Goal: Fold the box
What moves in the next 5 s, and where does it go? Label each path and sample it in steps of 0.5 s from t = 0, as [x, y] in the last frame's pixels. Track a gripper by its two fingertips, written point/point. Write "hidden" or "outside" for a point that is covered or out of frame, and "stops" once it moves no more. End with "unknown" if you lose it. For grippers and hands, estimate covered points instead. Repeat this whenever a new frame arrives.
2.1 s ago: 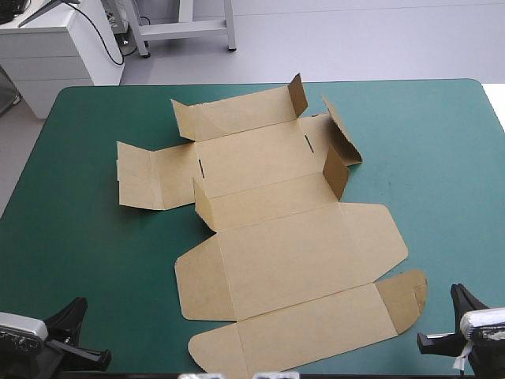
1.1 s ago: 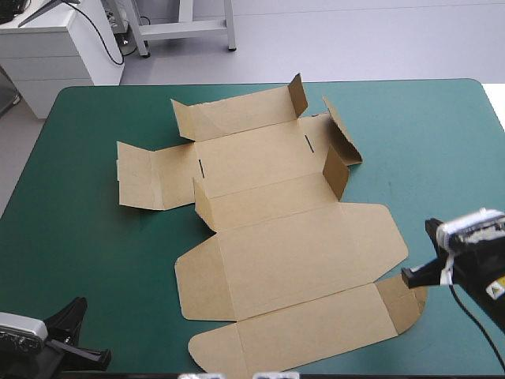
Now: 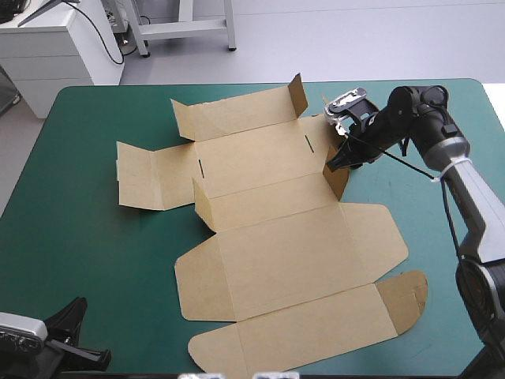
brown cardboard box: [278, 231] [278, 231] [278, 231] [290, 238] [282, 247] [267, 258] [244, 254] [231, 243] stops
left gripper: [78, 298]/[85, 300] [78, 298]/[85, 300] [78, 298]/[85, 300] [78, 298]/[85, 300] [78, 298]/[85, 300] [78, 298]/[85, 300] [78, 298]/[85, 300] [78, 298]/[85, 300] [78, 298]/[85, 300] [78, 298]/[85, 299] [80, 284]/[87, 286]
right gripper: [341, 159]/[359, 163] [338, 161]/[349, 164] [335, 163]/[340, 164] [331, 166]/[336, 165] [311, 171]/[314, 168] [285, 176]/[287, 172] [250, 173]/[250, 168] [241, 163]/[241, 157] [242, 166]/[243, 157] [245, 169]/[249, 151] [263, 162]/[272, 146]

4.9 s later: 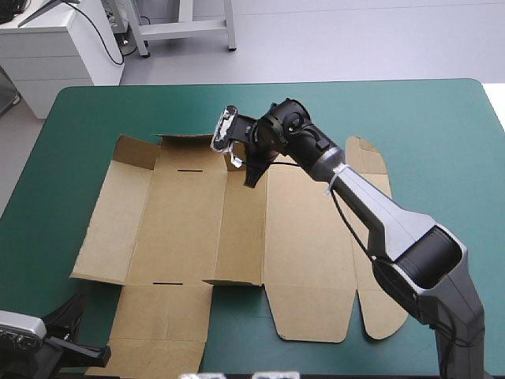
brown cardboard box: [232, 242] [232, 242] [232, 242] [232, 242] [232, 242] [232, 242] [232, 242] [232, 242] [233, 242] [229, 238] [245, 237]
left gripper: [78, 293]/[85, 295] [87, 249]/[95, 250] [89, 229]/[94, 231] [90, 210]/[93, 214] [90, 201]/[90, 205] [86, 211]/[86, 216] [91, 215]/[75, 227] [109, 219]/[80, 234] [131, 230]/[101, 239] [123, 220]/[117, 223] [161, 165]/[157, 164]
right gripper: [253, 167]/[261, 148] [305, 141]/[320, 133] [353, 167]/[370, 162] [401, 196]/[420, 192] [435, 222]/[456, 219] [442, 243]/[463, 240] [446, 253]/[467, 251] stops

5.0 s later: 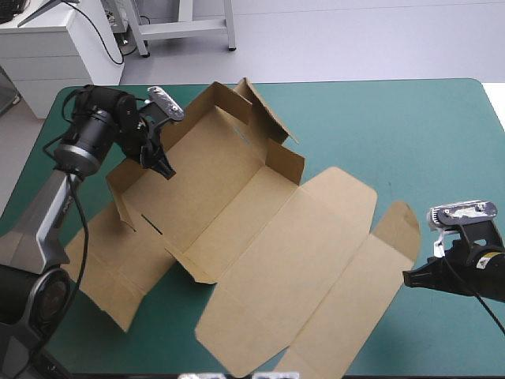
brown cardboard box: [245, 236] [246, 246] [267, 255] [266, 258] [267, 258] [266, 258] [266, 258] [266, 258] [263, 259] [258, 259] [252, 259]
left gripper: [159, 165]/[155, 164] [198, 156]/[196, 151] [249, 154]/[249, 148] [249, 162]/[249, 156] stops
right gripper: [446, 253]/[467, 251] [446, 253]/[467, 251] [446, 253]/[467, 251] [446, 252]/[466, 250] [440, 248]/[451, 246] [421, 186]/[427, 184] [394, 143]/[397, 139] [382, 147]/[385, 142] [383, 168]/[386, 163] [383, 184]/[386, 179] [385, 204]/[388, 199]

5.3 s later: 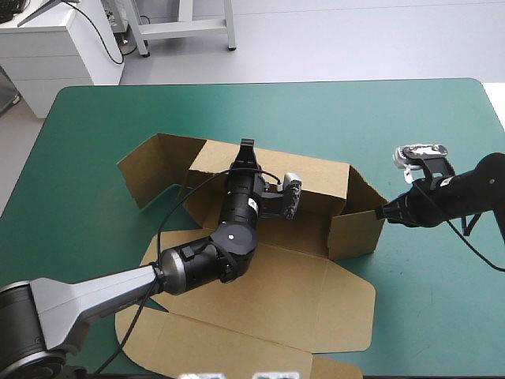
brown cardboard box: [249, 260] [242, 251] [241, 246] stops
left gripper: [248, 164]/[248, 158] [244, 156]/[245, 149] [235, 149]/[235, 143] [235, 149]/[235, 143] [236, 150]/[236, 143] [235, 150]/[235, 144] [232, 146]/[232, 140] [229, 143]/[228, 137] [222, 146]/[221, 140] stops
right gripper: [387, 220]/[390, 215] [381, 213]/[384, 208] [379, 205]/[382, 200] [397, 158]/[400, 153] [388, 158]/[391, 152] [380, 159]/[382, 154] [379, 157]/[381, 151] [379, 153]/[381, 148] [379, 148]/[381, 143] [376, 140]/[378, 135] [357, 136]/[359, 130]

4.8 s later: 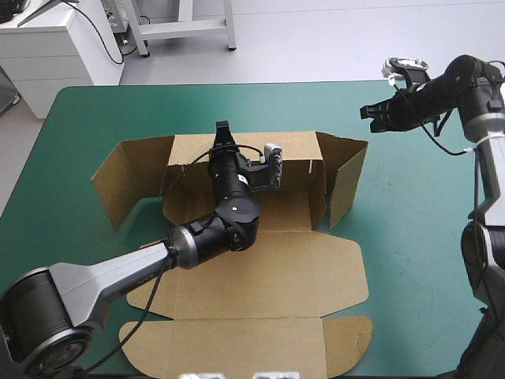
brown cardboard box: [238, 247] [239, 247] [238, 247] [237, 247] [236, 247] [236, 247] [236, 247] [235, 247] [234, 249] [237, 248] [251, 244]
left gripper: [225, 146]/[224, 140] [226, 145]/[226, 139] [226, 145]/[226, 139] [226, 145]/[226, 139] [226, 145]/[226, 139] [226, 145]/[226, 139] [226, 145]/[226, 139] [226, 145]/[225, 139] [224, 145]/[224, 139] [229, 151]/[228, 132] [244, 170]/[244, 136]
right gripper: [371, 130]/[372, 125] [344, 144]/[346, 140] [343, 163]/[345, 159] [335, 189]/[337, 184] [321, 203]/[323, 199] [311, 210]/[313, 206] [298, 208]/[301, 204] [292, 200]/[302, 195] [300, 184]/[316, 179] [309, 178]/[315, 176] [315, 169]/[321, 166]

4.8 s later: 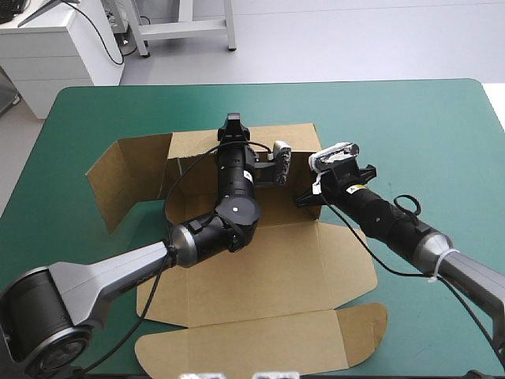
brown cardboard box: [241, 246] [262, 243] [275, 241] [277, 242] [281, 244] [285, 246] [287, 251] stops
left gripper: [235, 157]/[234, 126] [254, 183]/[254, 146] [253, 190]/[249, 148] [211, 171]/[202, 132] [158, 162]/[152, 141] [104, 153]/[103, 150] [80, 148]/[81, 155] stops
right gripper: [311, 175]/[317, 173] [320, 162]/[325, 159] [325, 154]/[331, 151] [329, 154]/[334, 151] [338, 157]/[344, 155] [347, 159]/[353, 158] [348, 167]/[354, 166] [343, 178]/[348, 177] [333, 175]/[340, 173] [321, 162]/[350, 160] [326, 162]/[359, 159]

